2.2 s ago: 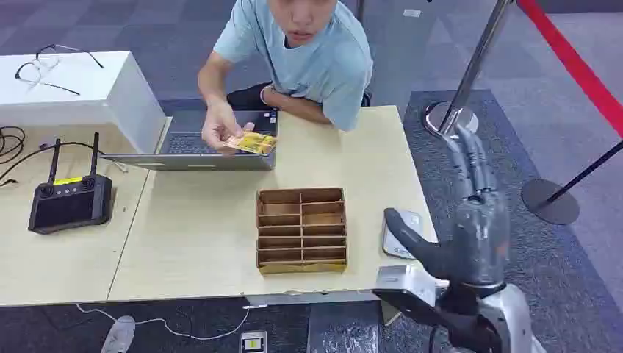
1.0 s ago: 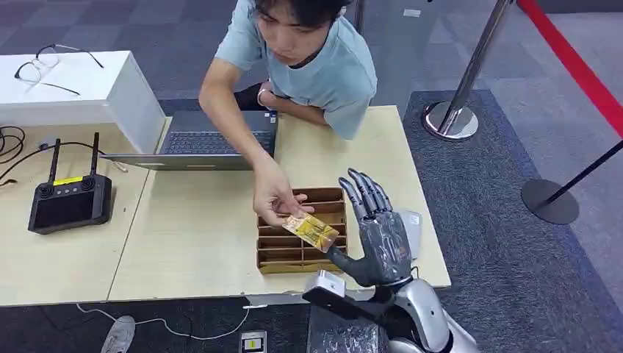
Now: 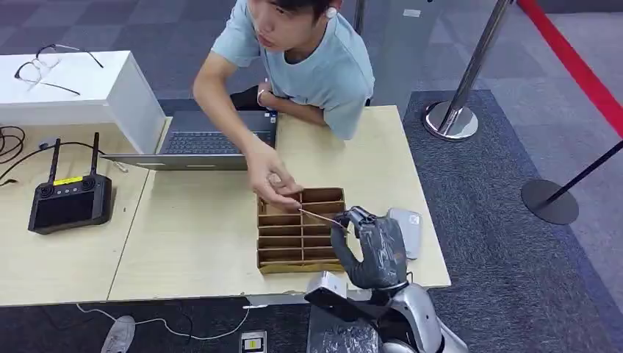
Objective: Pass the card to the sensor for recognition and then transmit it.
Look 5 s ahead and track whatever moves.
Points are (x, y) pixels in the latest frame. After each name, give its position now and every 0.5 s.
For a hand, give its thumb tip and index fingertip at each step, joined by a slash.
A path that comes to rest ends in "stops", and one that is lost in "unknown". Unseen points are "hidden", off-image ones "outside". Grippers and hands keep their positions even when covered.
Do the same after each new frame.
yellow card: (322, 218) hidden (429, 227) (437, 219) (449, 205) (461, 181) (442, 162) (421, 174) (423, 208) (423, 214) hidden
grey card reader: (402, 233) (402, 233) (402, 233) (402, 233) (402, 233) (402, 233) (402, 233) (402, 233) (401, 233) (395, 230) (383, 225)
robot hand: (337, 225)/(337, 216) (367, 227)/(367, 217) (410, 231)/(411, 221) (436, 226)/(435, 217) (451, 212)/(447, 204) (465, 190)/(459, 180) (445, 168)/(441, 156) (418, 178)/(418, 167) (414, 214)/(414, 205) (410, 217)/(410, 207) (403, 206)/(402, 196)
human hand on the left: (297, 189)/(298, 206) (243, 101)/(242, 110) (243, 100)/(236, 102) outside outside outside outside outside outside outside outside

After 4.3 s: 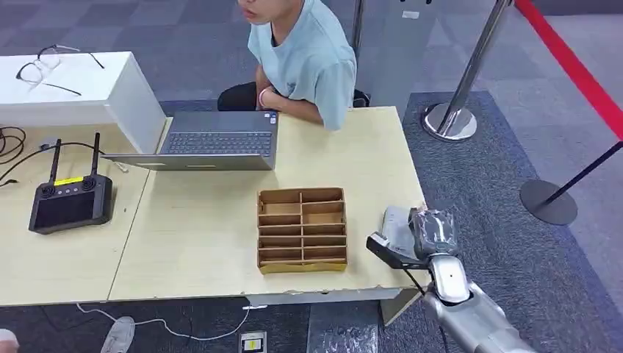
yellow card: (423, 214) hidden hidden hidden (379, 152) (356, 137) (344, 147) (344, 148) (334, 159) (318, 175) (301, 191)
grey card reader: (400, 232) (388, 227) (375, 222) (365, 217) (365, 218) (369, 222) (383, 230) stops
robot hand: (413, 221)/(414, 211) (406, 211)/(405, 201) (399, 200)/(396, 190) (391, 187)/(387, 178) (377, 167)/(372, 158) (356, 153)/(350, 145) (344, 163)/(339, 155) (344, 166)/(339, 158) (343, 173)/(337, 158) (339, 181)/(333, 154) (336, 189)/(329, 151)
human hand on the left: outside outside outside (265, 107)/(258, 113) (319, 127)/(312, 147) (370, 200)/(361, 207) (356, 178)/(353, 185) (347, 155)/(348, 163) (333, 156)/(334, 163) (316, 173)/(313, 179) (299, 189)/(292, 195)

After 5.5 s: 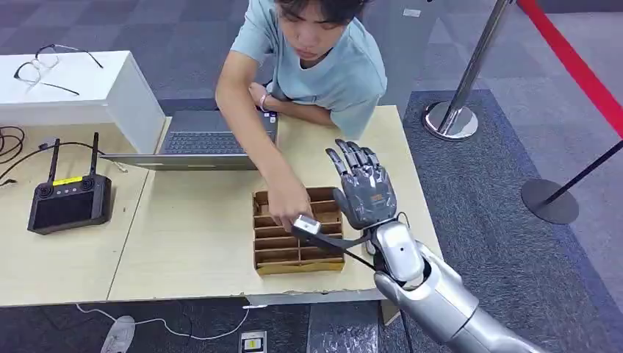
yellow card: (308, 223) (313, 232) (319, 234) stops
robot hand: (337, 192)/(329, 151) (341, 203)/(335, 150) (337, 231)/(329, 176) (330, 232)/(324, 199) (321, 237)/(314, 206) (315, 244)/(307, 220) (315, 250)/(307, 225) stops
human hand on the left: (311, 219)/(301, 229) (311, 226)/(304, 237) (269, 118)/(266, 134) (257, 97)/(251, 110) (250, 85)/(244, 96) (249, 83)/(240, 93) outside outside outside outside outside
human hand on the right: (251, 84)/(246, 90) (259, 85)/(253, 91) (250, 83)/(243, 90) (246, 84)/(239, 90) (245, 85)/(240, 93) stops

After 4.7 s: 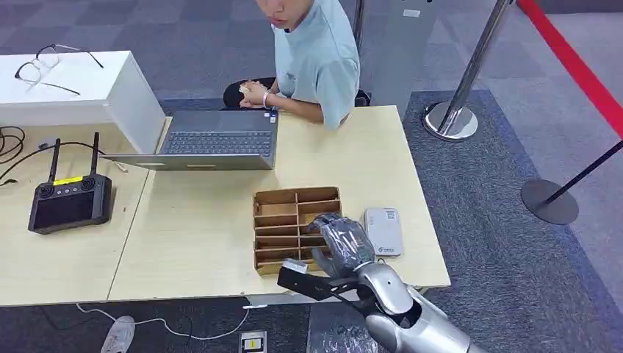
yellow card: (319, 234) (322, 235) (325, 235) (328, 236) (329, 198) (326, 163) (316, 139) (299, 136) (281, 130) (262, 123) (254, 106)
yellow card: (245, 91) (246, 89) (247, 87) (248, 86) (247, 129) (259, 189) (283, 256) hidden hidden hidden hidden
robot hand: (315, 252)/(306, 229) (317, 248)/(310, 230) (319, 244)/(313, 231) (320, 240)/(317, 232) (319, 200)/(317, 192) (316, 165)/(314, 157) (306, 143)/(304, 134) (289, 143)/(286, 129) (286, 157)/(278, 123) (282, 171)/(270, 117) (295, 166)/(286, 102)
human hand on the left: outside outside outside (241, 84)/(232, 87) (244, 125)/(234, 131) (262, 183)/(252, 190) (290, 241)/(281, 250) (268, 200)/(261, 211) (262, 165)/(256, 175) (256, 130)/(251, 138) (252, 101)/(248, 109)

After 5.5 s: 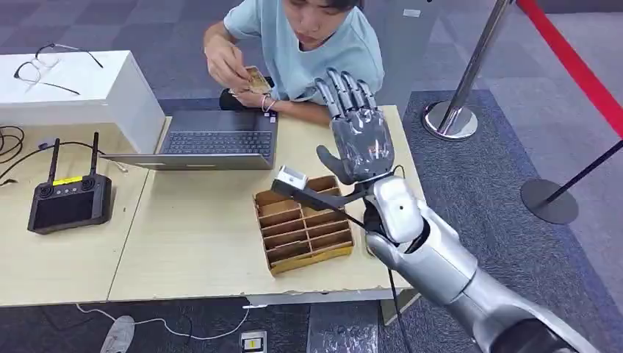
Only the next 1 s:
yellow card: (253, 80) (316, 206) (317, 228)
robot hand: (320, 149)/(319, 82) (384, 147)/(403, 77) (449, 168)/(494, 101)
human hand on the left: (248, 77)/(246, 85) (312, 198)/(300, 203) (294, 184)/(284, 188)
human hand on the right: (238, 89)/(231, 93) (254, 90)/(249, 96) (241, 85)/(236, 90)

